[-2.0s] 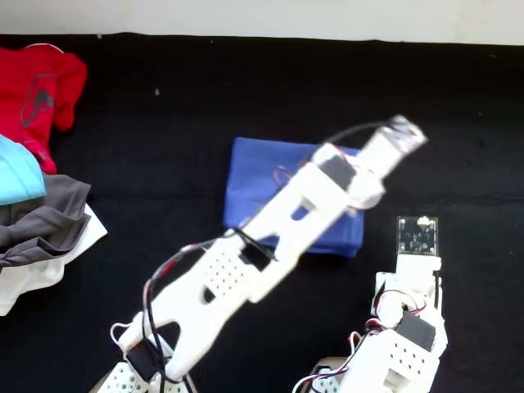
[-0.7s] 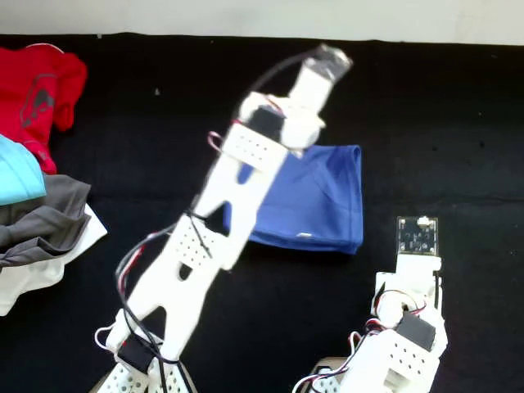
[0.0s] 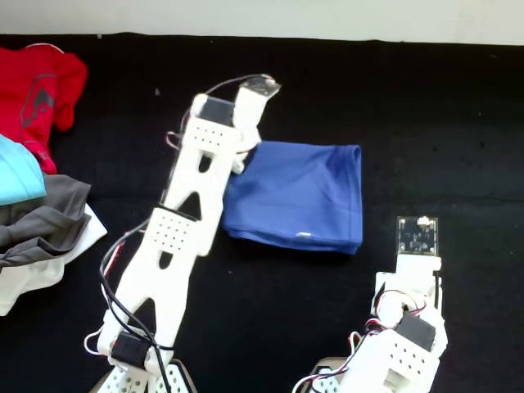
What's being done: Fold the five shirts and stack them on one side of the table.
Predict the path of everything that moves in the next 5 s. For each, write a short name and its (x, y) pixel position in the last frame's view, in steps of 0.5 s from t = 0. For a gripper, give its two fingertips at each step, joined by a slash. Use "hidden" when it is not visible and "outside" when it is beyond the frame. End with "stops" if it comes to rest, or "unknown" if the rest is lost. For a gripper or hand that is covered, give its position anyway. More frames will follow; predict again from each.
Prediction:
folded blue shirt: (293, 195) (293, 195) (293, 195) (293, 195) (293, 195) (293, 195) (293, 195) (293, 195) (319, 186) (385, 159) (415, 147)
left gripper: (234, 177)/(241, 179) (179, 142)/(187, 142) (136, 245)/(143, 244) (139, 269)/(147, 269) (139, 269)/(147, 269) (138, 266)/(146, 266) stops
right gripper: (382, 303)/(389, 304) (382, 303)/(389, 304) (382, 303)/(389, 304) (380, 305)/(387, 305) (391, 297)/(399, 298) (366, 248)/(384, 248) (341, 200)/(369, 198) (333, 194)/(358, 192) (361, 184)/(373, 183) (421, 165)/(429, 166) (450, 156)/(466, 159)

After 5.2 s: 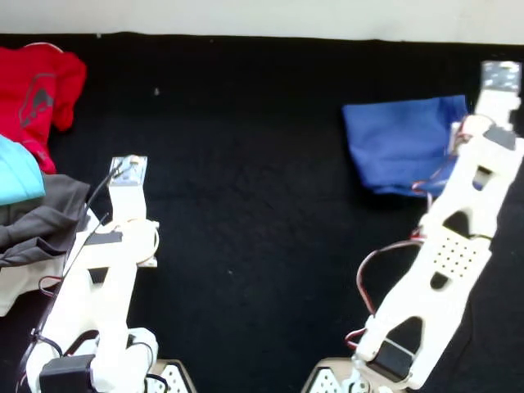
turquoise shirt: (16, 171) (16, 171) (16, 171) (16, 171) (16, 171) (16, 171) (16, 171) (16, 171) (16, 171) (20, 156) (174, 195)
left gripper: (138, 263)/(145, 263) (138, 263)/(145, 263) (138, 263)/(145, 263) (138, 263)/(145, 263) (138, 263)/(145, 263) outside outside outside outside outside (200, 182)/(207, 184)
right gripper: (452, 156)/(472, 159) (470, 142)/(490, 149) (422, 142)/(447, 146) (380, 212)/(402, 213) (348, 283)/(365, 281) (347, 286)/(362, 283) stops

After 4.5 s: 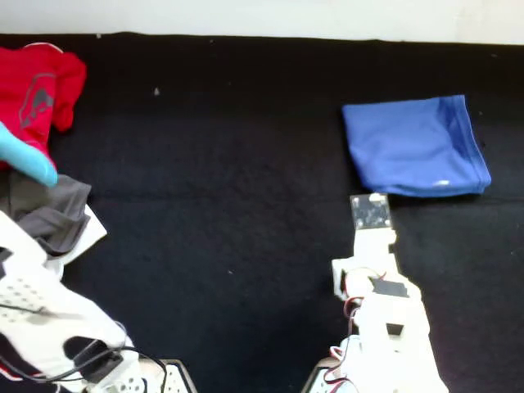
turquoise shirt: (20, 156) (174, 195) (239, 219) (242, 230) (242, 230) (250, 227) (285, 214) (298, 208) (300, 204) (302, 200) (305, 198)
left gripper: outside (200, 182)/(207, 184) (160, 188)/(176, 188) (106, 196)/(133, 192) outside outside (18, 252)/(25, 246) stops
right gripper: (346, 288)/(360, 286) (346, 288)/(360, 286) (346, 288)/(360, 285) (330, 284)/(345, 279) (250, 264)/(267, 250) (201, 240)/(219, 219) (277, 195)/(288, 187) (280, 179)/(298, 170) (285, 166)/(297, 161) (287, 147)/(309, 139) (222, 207)/(243, 188)

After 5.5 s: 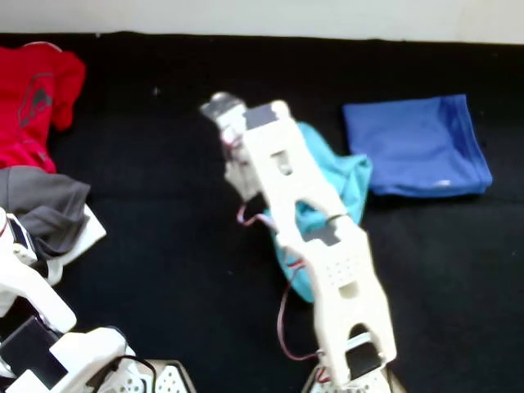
turquoise shirt: (306, 198) (308, 198) (309, 198) (306, 201) (307, 203) (307, 203) (307, 203) (290, 189) (268, 170) (259, 165) (269, 180)
left gripper: (18, 252)/(25, 246) (18, 252)/(25, 246) (18, 252)/(25, 246) (35, 255)/(43, 250) (49, 253)/(56, 247) (45, 254)/(52, 248) (41, 254)/(48, 249) (49, 253)/(56, 248) (59, 252)/(67, 246) (87, 242)/(95, 238) (140, 221)/(151, 221)
right gripper: (251, 200)/(273, 187) (271, 176)/(284, 168) (282, 183)/(290, 178) (273, 157)/(287, 148) (253, 191)/(274, 174) (253, 192)/(273, 177) (254, 192)/(272, 179) (245, 138)/(260, 127) (234, 70)/(245, 62) (251, 49)/(259, 44) (308, 99)/(316, 96)

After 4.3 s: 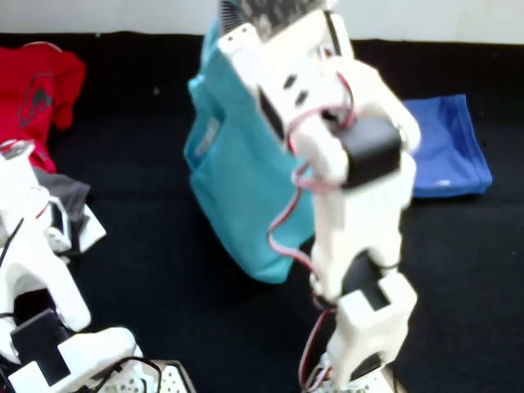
turquoise shirt: (255, 160) (265, 174) (275, 189) (283, 201) (283, 202) (284, 203) (283, 202) (282, 202) (282, 202) (282, 202) (279, 193)
left gripper: (65, 251)/(73, 245) (119, 230)/(128, 228) (173, 209)/(184, 211) (216, 196)/(229, 201) (221, 215)/(234, 221) (226, 234)/(239, 241) (210, 228)/(227, 236) (207, 218)/(224, 226) (208, 209)/(224, 216) (219, 214)/(225, 217) (200, 190)/(207, 192)
right gripper: (228, 29)/(237, 23) (285, 79)/(293, 75) (342, 130)/(350, 127) (388, 171)/(395, 169) (386, 174)/(393, 172) (384, 176)/(392, 175) (384, 177)/(391, 175) (384, 177)/(391, 175) (384, 177)/(391, 175) (384, 177)/(391, 175) (381, 166)/(388, 164)

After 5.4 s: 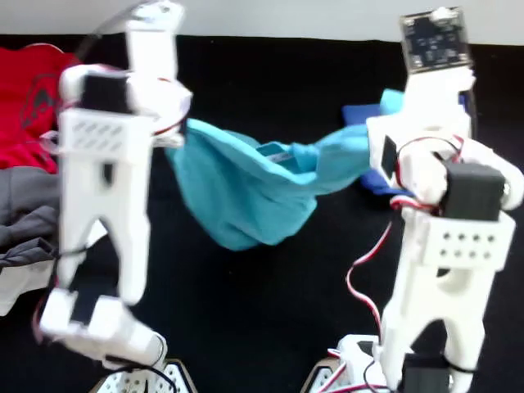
turquoise shirt: (269, 177) (254, 168) (256, 205) (263, 232) (269, 238) (269, 235) (267, 228) (266, 222) (264, 221) stops
left gripper: (165, 142)/(173, 143) (123, 148)/(131, 148) (141, 219)/(149, 220) (152, 260)/(159, 261) (151, 258)/(159, 260) (151, 253)/(159, 255) (151, 241)/(158, 242) (151, 231)/(158, 233) stops
right gripper: (373, 147)/(382, 146) (370, 135)/(378, 136) (354, 220)/(363, 218) (345, 268)/(359, 262) (342, 277)/(362, 265) (345, 289)/(362, 277) (368, 272)/(380, 267) (385, 260)/(392, 259) (377, 264)/(385, 263) (369, 268)/(378, 267) (364, 271)/(373, 269)

